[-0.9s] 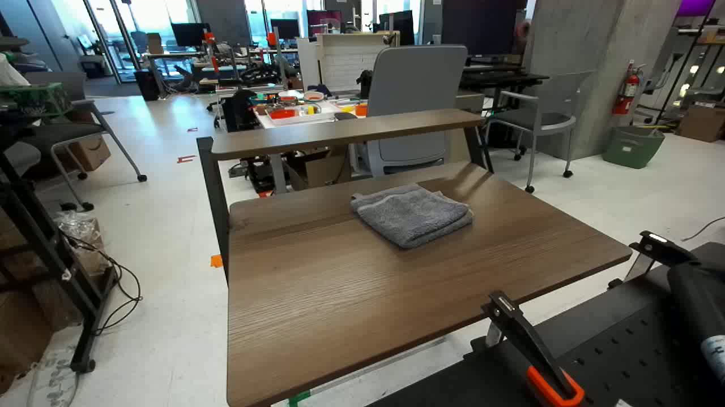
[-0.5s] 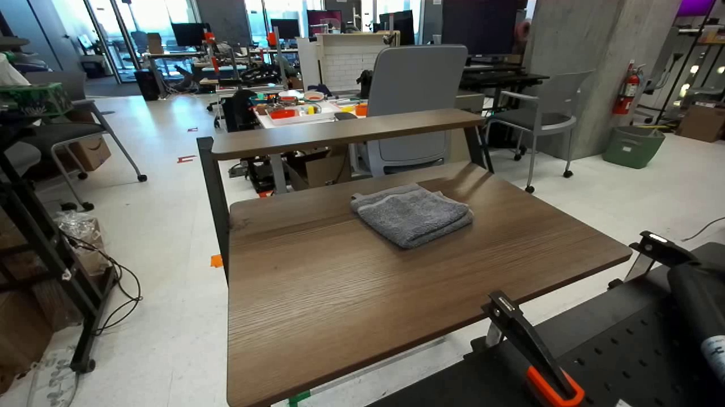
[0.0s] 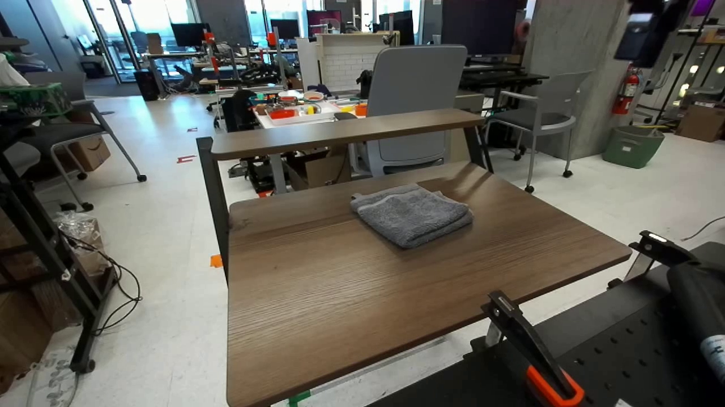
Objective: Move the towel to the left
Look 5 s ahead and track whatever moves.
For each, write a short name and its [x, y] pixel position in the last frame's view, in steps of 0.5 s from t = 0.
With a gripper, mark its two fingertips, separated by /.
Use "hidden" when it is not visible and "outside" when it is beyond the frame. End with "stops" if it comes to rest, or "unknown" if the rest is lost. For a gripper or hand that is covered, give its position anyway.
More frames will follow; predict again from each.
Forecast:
gray towel: [411, 215] [411, 215] [411, 215] [411, 215] [411, 215] [411, 215] [411, 215] [393, 214] [347, 221] [314, 228] [298, 231]
gripper: [642, 68]/[628, 61] [551, 111]/[530, 113] [482, 165]/[463, 173] [479, 170]/[461, 178] [478, 174]/[460, 184] [453, 175]/[430, 189] [428, 194]/[404, 212] [406, 208]/[384, 229] [357, 218]/[339, 245] [319, 225]/[308, 256] [309, 220]/[299, 251]

